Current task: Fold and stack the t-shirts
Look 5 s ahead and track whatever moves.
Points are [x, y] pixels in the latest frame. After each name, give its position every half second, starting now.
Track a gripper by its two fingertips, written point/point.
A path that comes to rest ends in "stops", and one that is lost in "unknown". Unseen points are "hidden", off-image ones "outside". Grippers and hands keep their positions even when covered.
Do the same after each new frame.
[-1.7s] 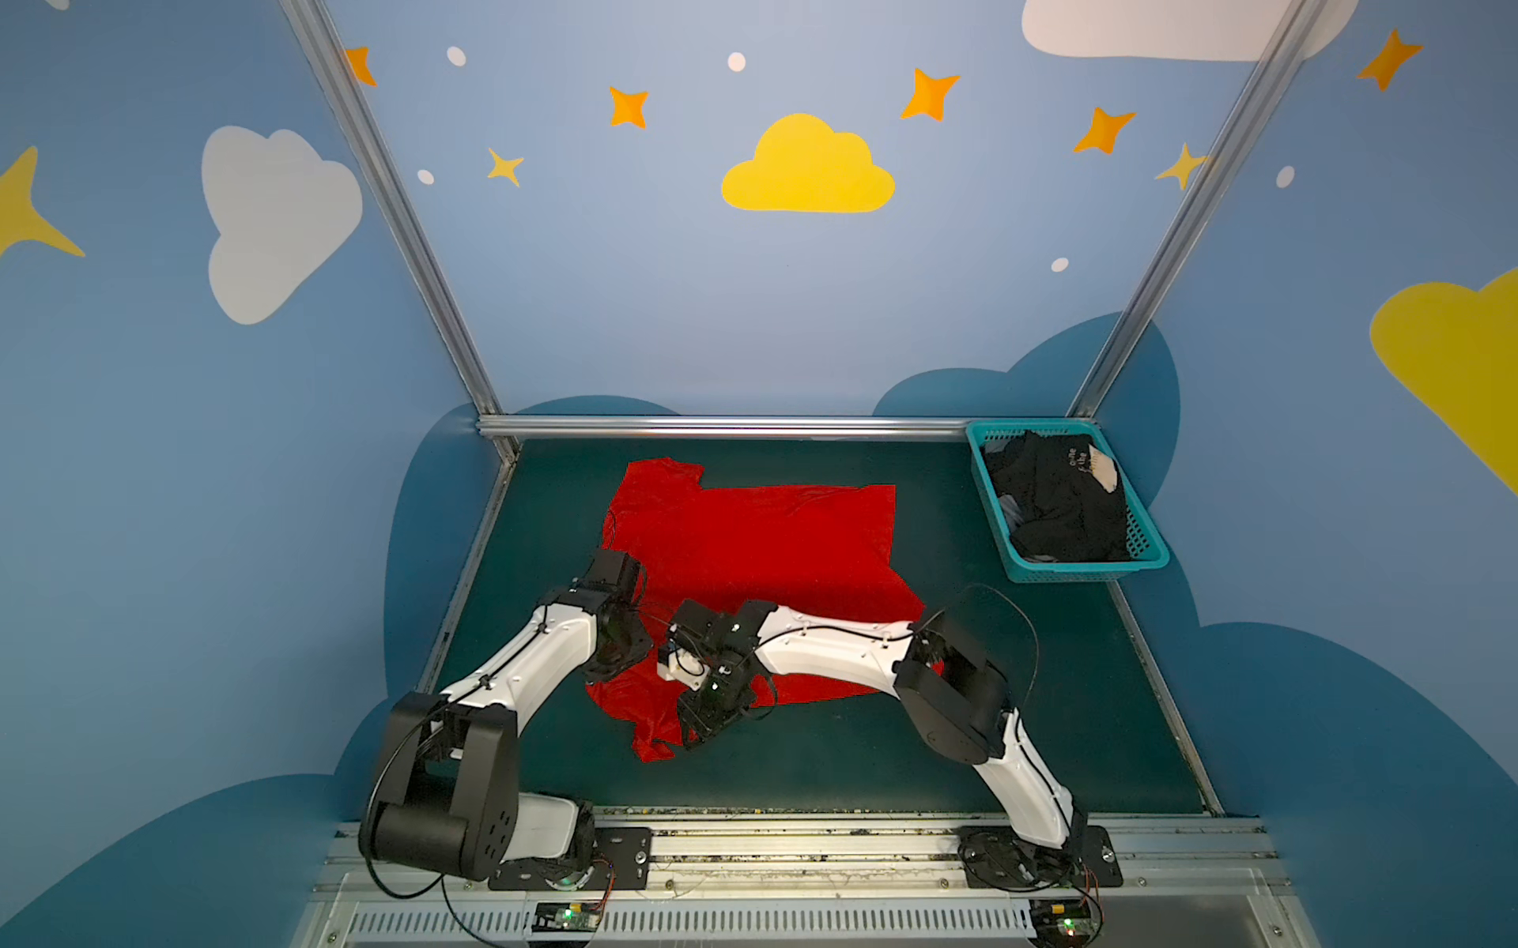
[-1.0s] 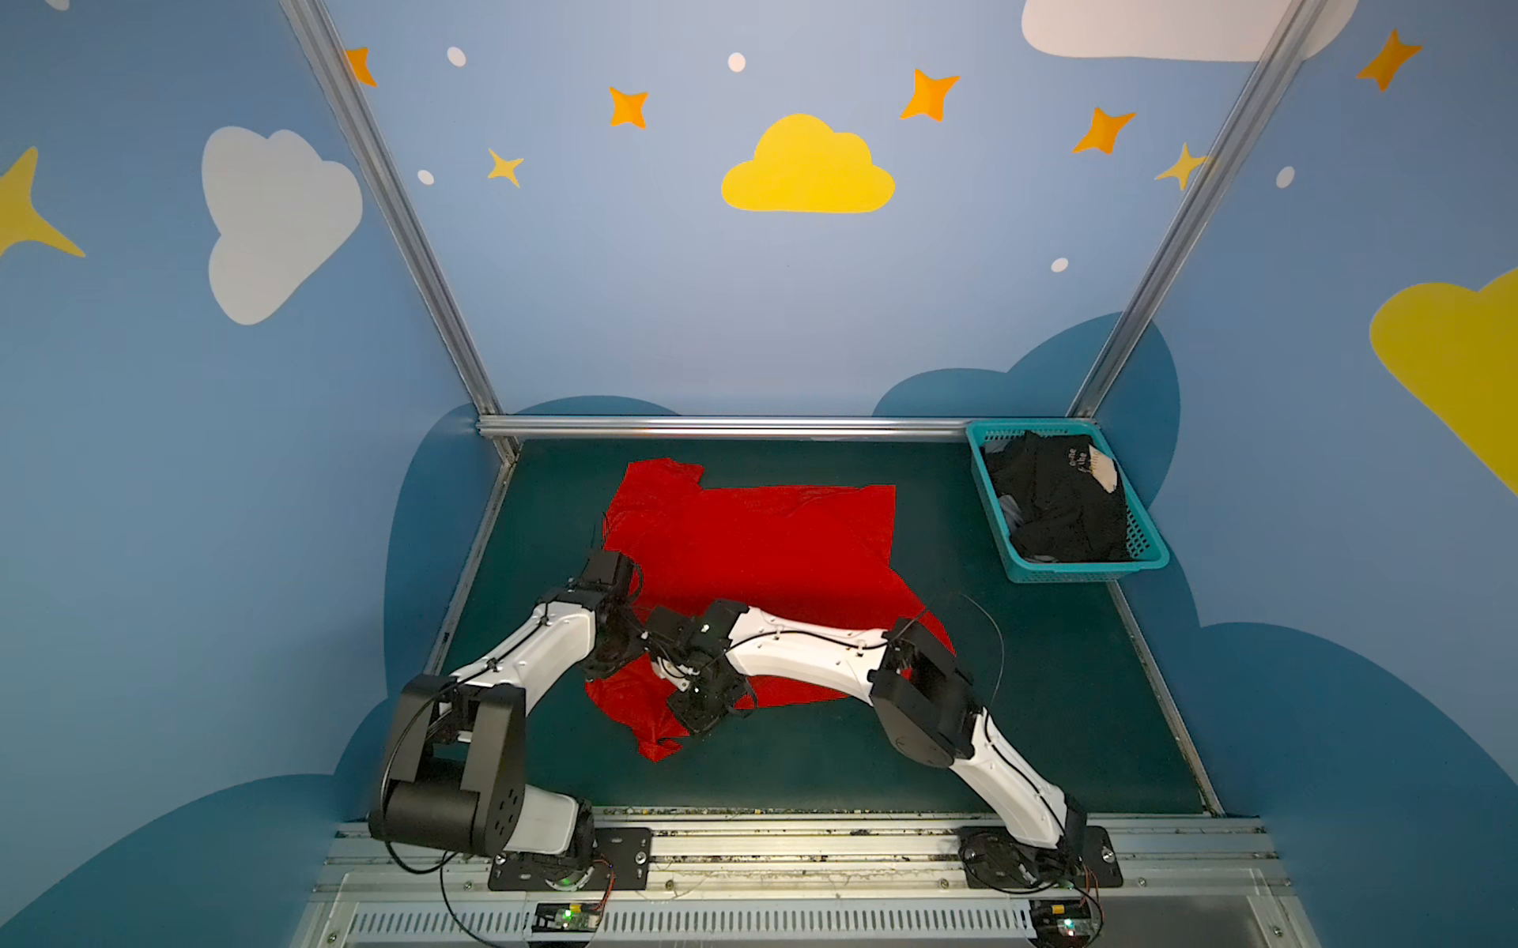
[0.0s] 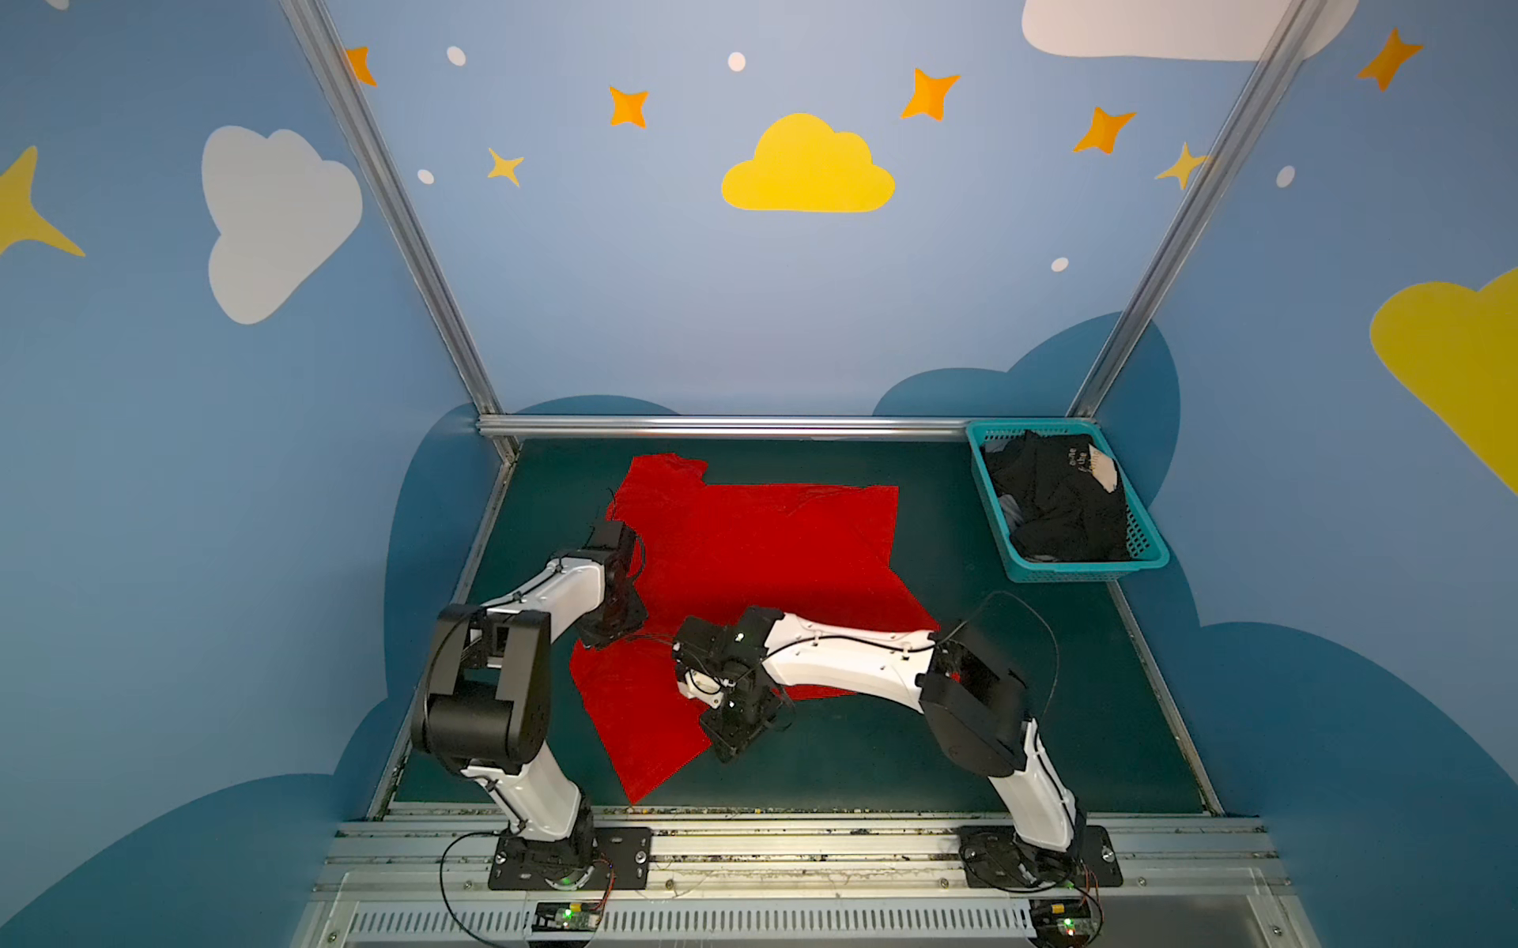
left gripper: [607, 645]/[598, 645] [624, 590]/[605, 594] [642, 565]/[620, 572] [665, 587]/[647, 592] [688, 608]/[674, 611] [702, 621]/[690, 623] [710, 598]/[688, 602] [710, 531]/[675, 538] [688, 483]/[657, 496] [678, 484]/[652, 500] [675, 474]/[651, 495]
right gripper: [712, 747]/[726, 758] [798, 609]/[822, 618] [856, 522]/[884, 529] [874, 512]/[894, 519] [891, 501]/[905, 509] [906, 490]/[915, 497] [912, 479]/[925, 490] [901, 514]/[926, 526] [892, 584]/[921, 589] [902, 612]/[933, 617] [902, 594]/[933, 600]

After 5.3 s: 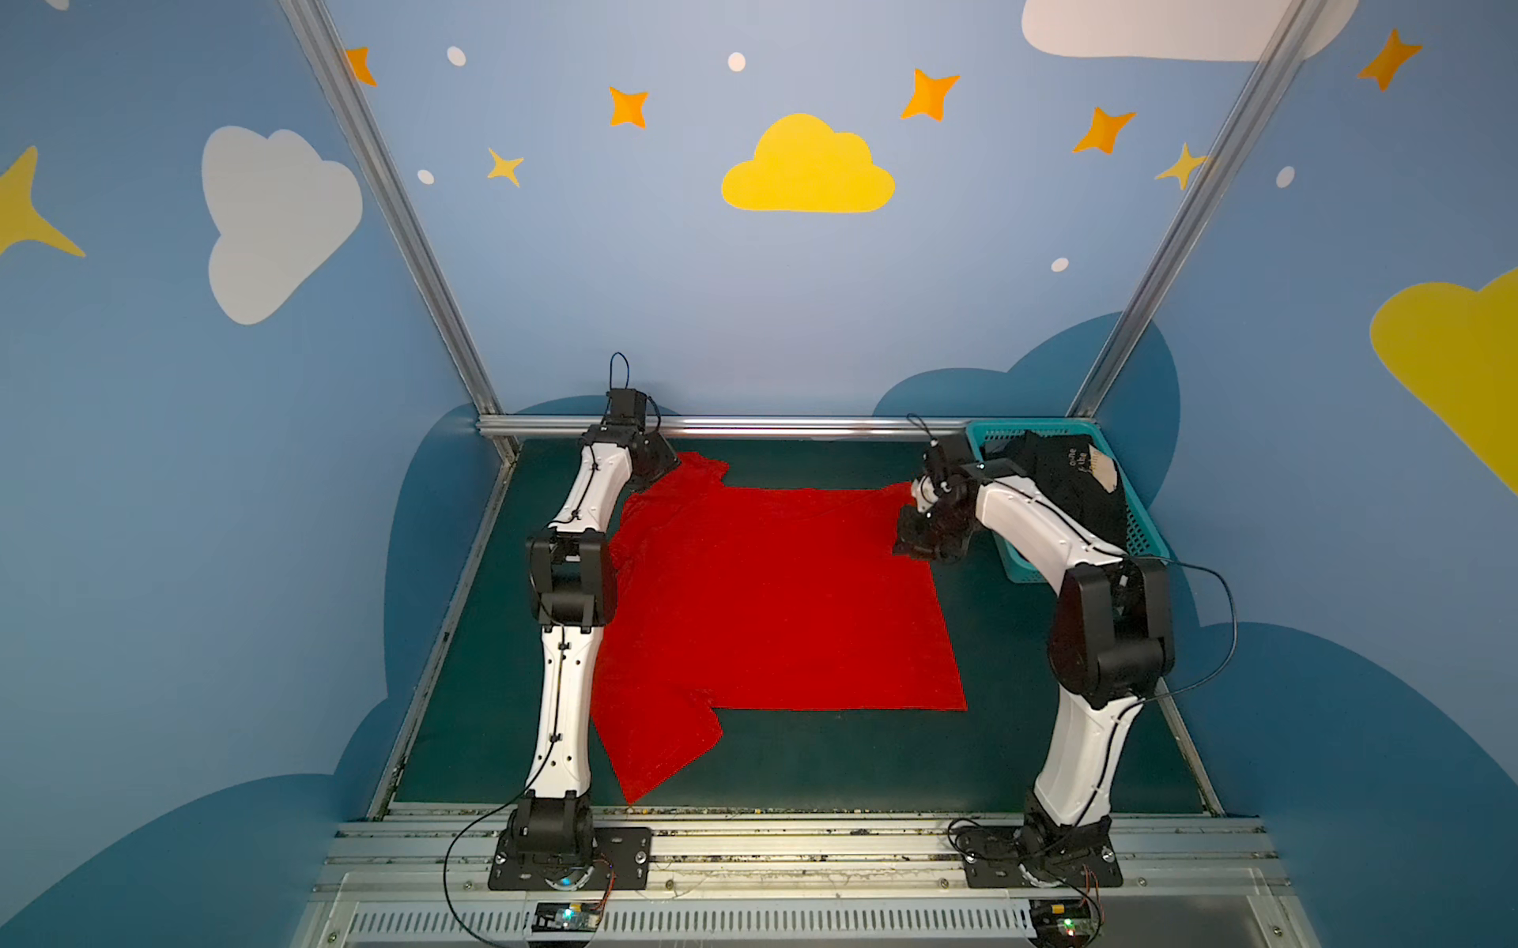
left gripper: [676, 465]/[650, 488] [670, 458]/[649, 480] [663, 452]/[648, 472] [663, 448]/[649, 467] [668, 457]/[658, 469] [659, 456]/[644, 475] [655, 466]/[637, 488] [655, 481]/[642, 494] [652, 483]/[643, 489] [648, 484]/[640, 489] [648, 507]/[639, 512]
right gripper: [897, 550]/[927, 557] [904, 522]/[929, 534] [911, 495]/[931, 511] [914, 479]/[931, 498] [911, 481]/[928, 498] [907, 483]/[924, 500] [904, 483]/[921, 500] [902, 488]/[913, 497] [907, 484]/[914, 488] [916, 487]/[923, 492] [919, 529]/[926, 534]

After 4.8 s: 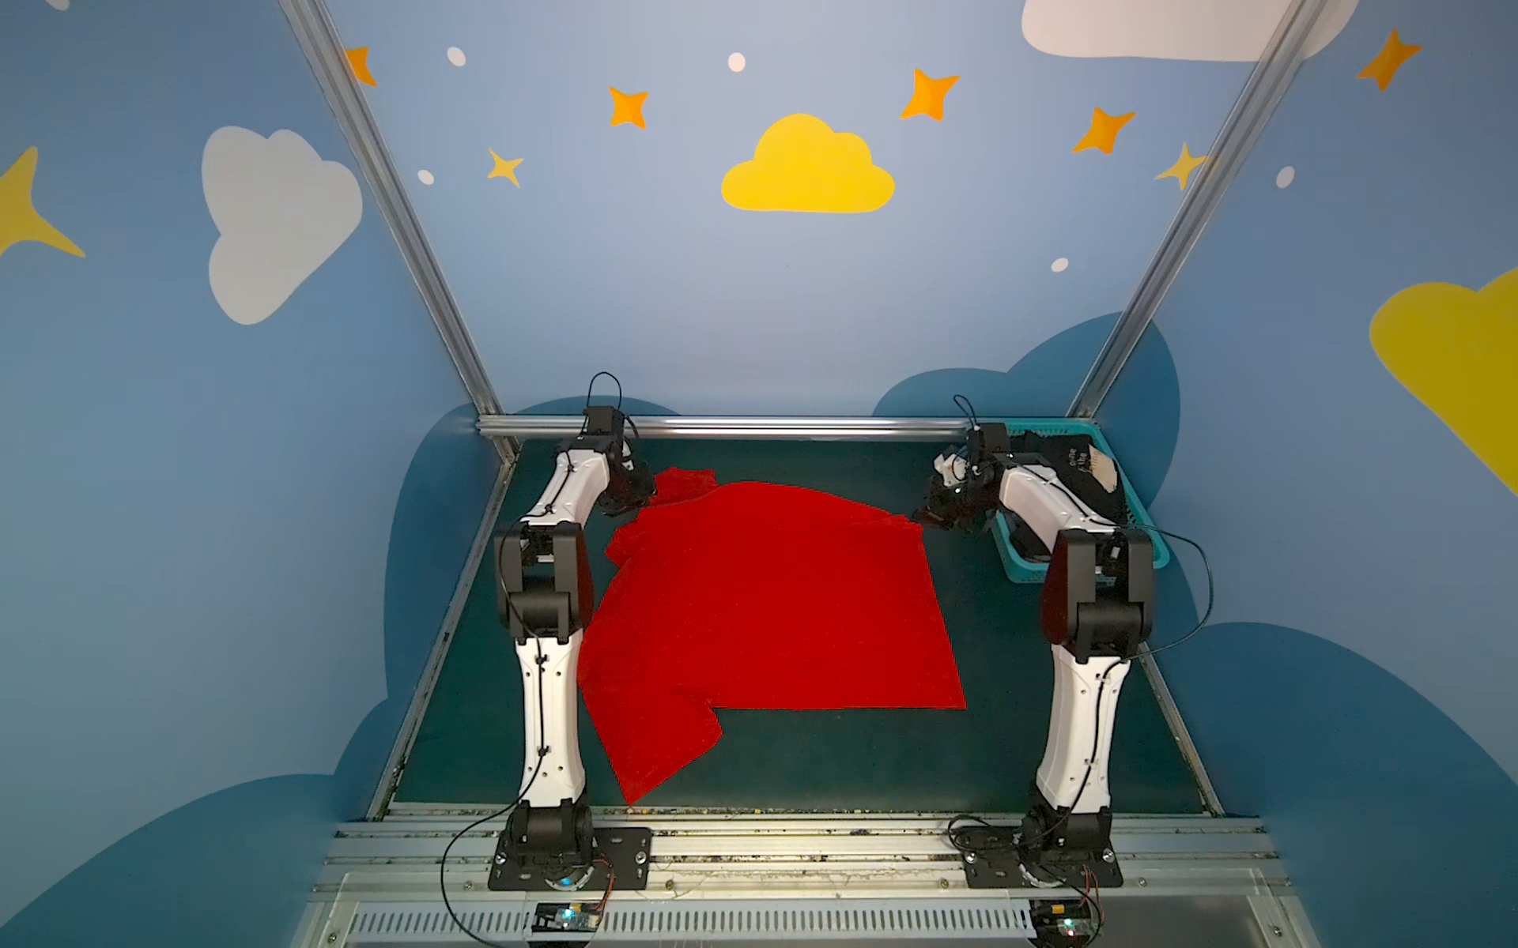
left gripper: [650, 500]/[640, 505] [646, 516]/[637, 521] [662, 492]/[642, 506] [671, 479]/[645, 497] [668, 485]/[654, 495] [662, 466]/[655, 471] [657, 489]/[650, 494] [650, 547]/[643, 552] [646, 592]/[638, 597] [656, 605]/[641, 612] [668, 569]/[639, 581]
right gripper: [916, 514]/[923, 519] [923, 546]/[931, 551] [919, 554]/[928, 558] [916, 555]/[925, 559] [916, 555]/[925, 559] [917, 557]/[926, 562] [918, 562]/[927, 567] [919, 566]/[928, 571] [920, 569]/[930, 574] [920, 564]/[934, 570] [915, 552]/[942, 559]

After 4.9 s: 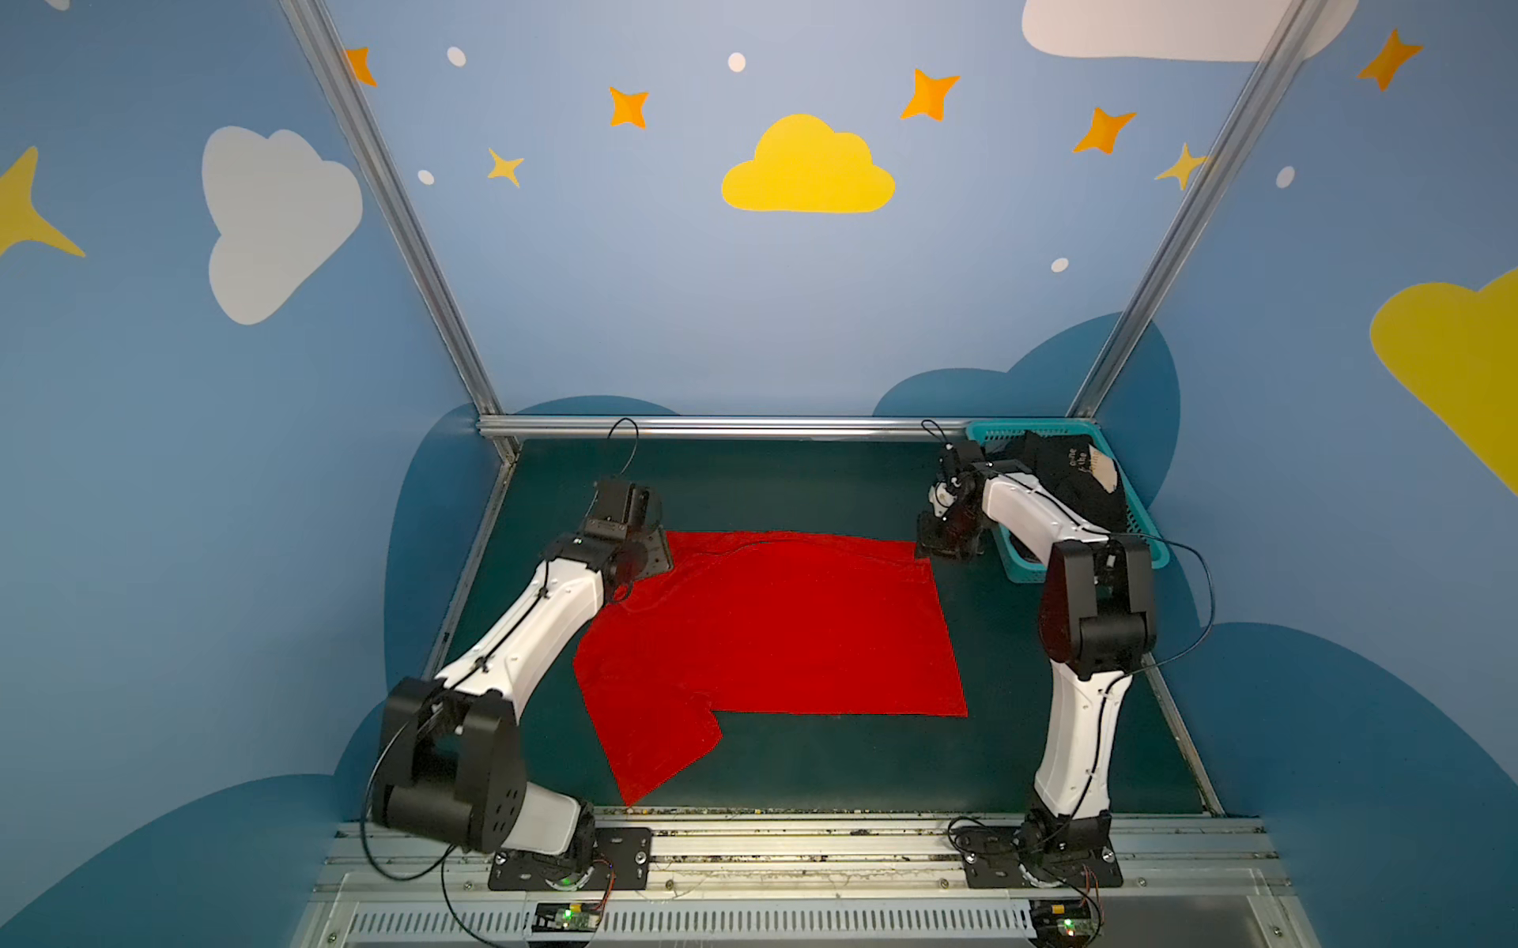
left gripper: [664, 571]/[636, 583] [695, 556]/[658, 564] [703, 551]/[667, 558] [701, 552]/[668, 559] [711, 576]/[675, 582] [714, 574]/[675, 579] [696, 569]/[659, 574] [693, 597]/[655, 602] [694, 620]/[657, 625] [692, 604]/[655, 608] [689, 587]/[653, 592]
right gripper: [918, 552]/[944, 559] [896, 552]/[927, 559] [887, 556]/[920, 564] [888, 561]/[922, 568] [889, 566]/[923, 573] [888, 555]/[921, 562] [882, 547]/[915, 554] [882, 559]/[916, 566] [881, 561]/[915, 568] [877, 571]/[910, 577] [872, 581]/[905, 586]

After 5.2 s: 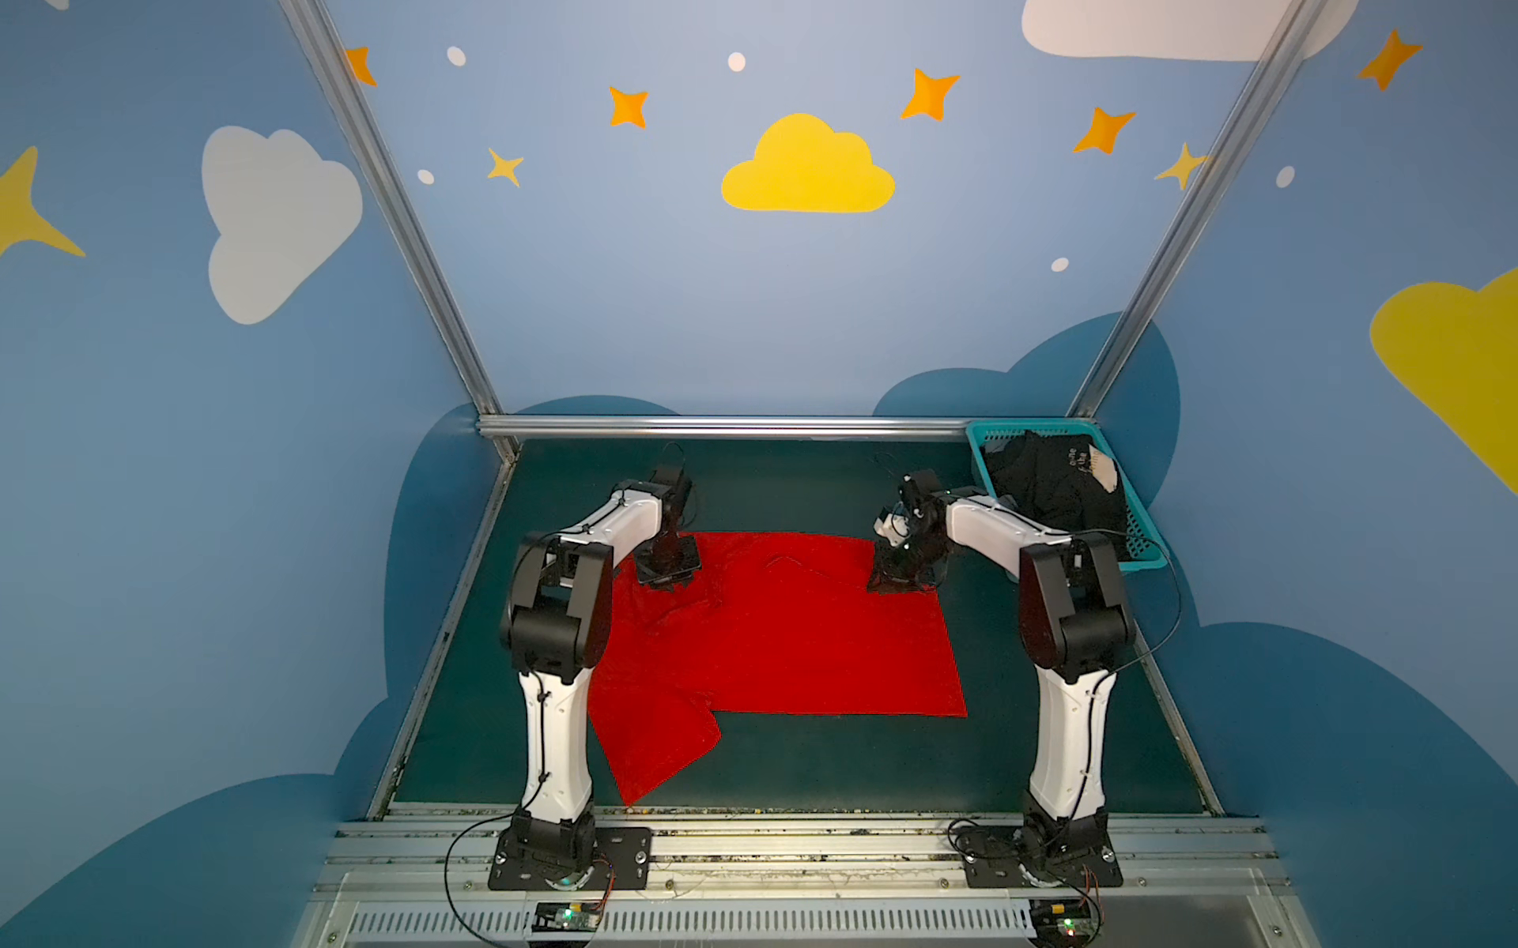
left gripper: [688, 581]/[652, 585] [669, 551]/[635, 559] [650, 521]/[617, 532] [646, 516]/[614, 526] [652, 526]/[621, 533] [630, 530]/[603, 547] stops
right gripper: [870, 585]/[904, 590] [877, 570]/[911, 575] [884, 554]/[917, 561] [891, 551]/[922, 559] [897, 557]/[925, 566] stops

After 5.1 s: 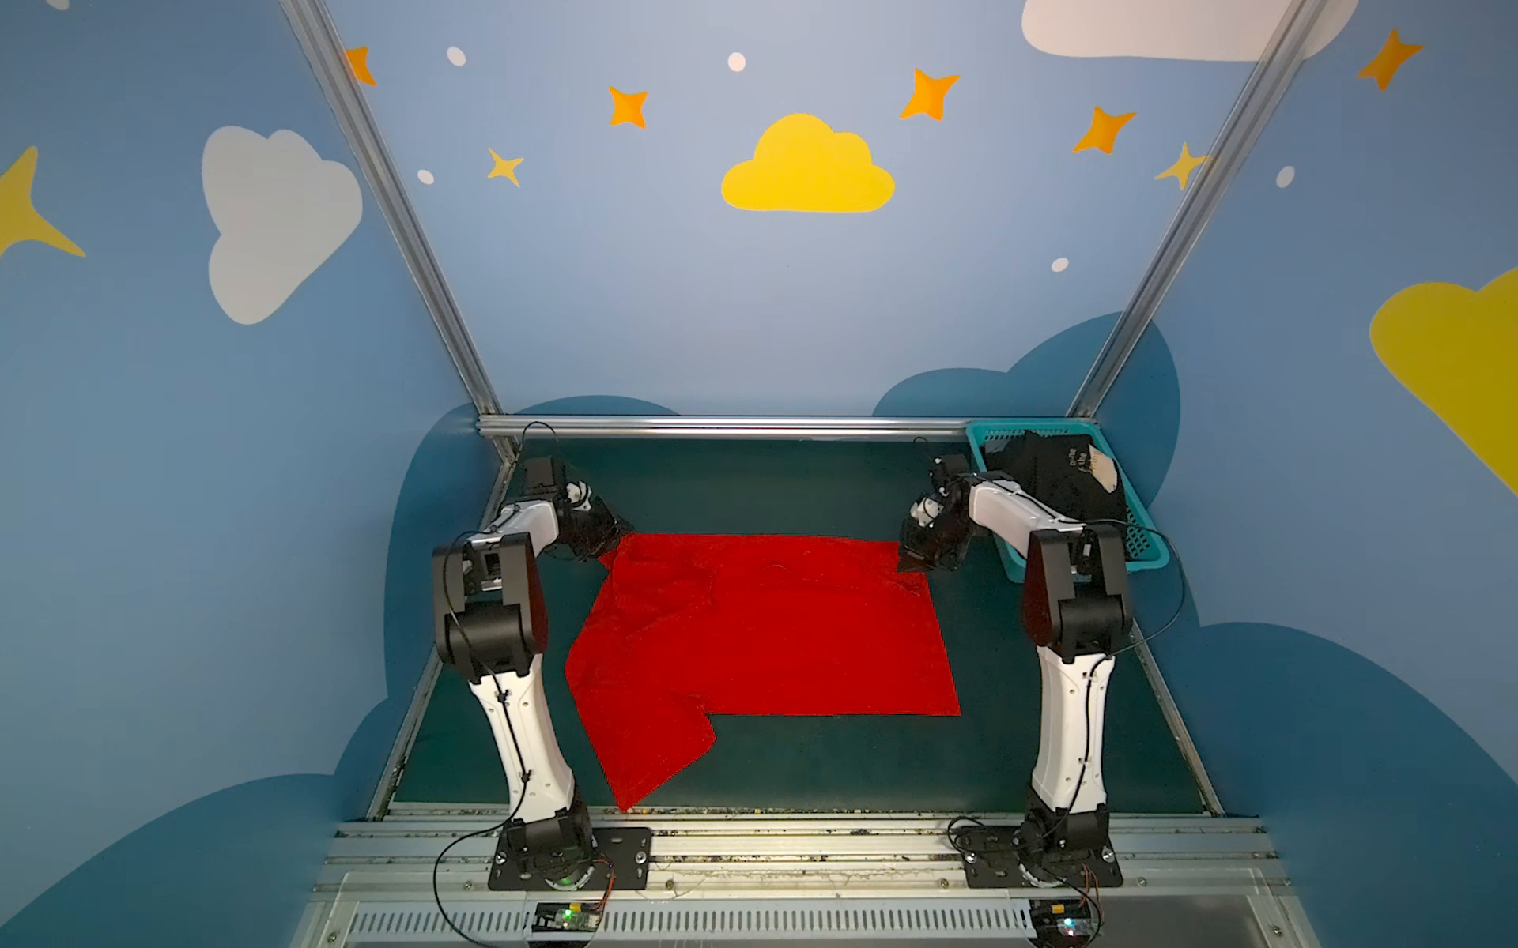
red t-shirt: [742, 640] [742, 639] [741, 638] [740, 638] [740, 638] [740, 633] [740, 623] [740, 619] [740, 619] [742, 612] [745, 602]
left gripper: [624, 531]/[602, 555] [610, 535]/[590, 560] [596, 540]/[577, 566] [587, 524]/[566, 550] [614, 520]/[589, 543] [659, 546]/[630, 565] [664, 523]/[636, 542] [644, 508]/[615, 530] [613, 510]/[583, 534] [620, 524]/[594, 545] [619, 514]/[595, 533]
right gripper: [899, 566]/[925, 571] [897, 566]/[923, 570] [895, 565]/[921, 569] [890, 561]/[917, 566] [882, 560]/[910, 565] [884, 555]/[913, 560] [897, 537]/[925, 542] [907, 531]/[936, 538] stops

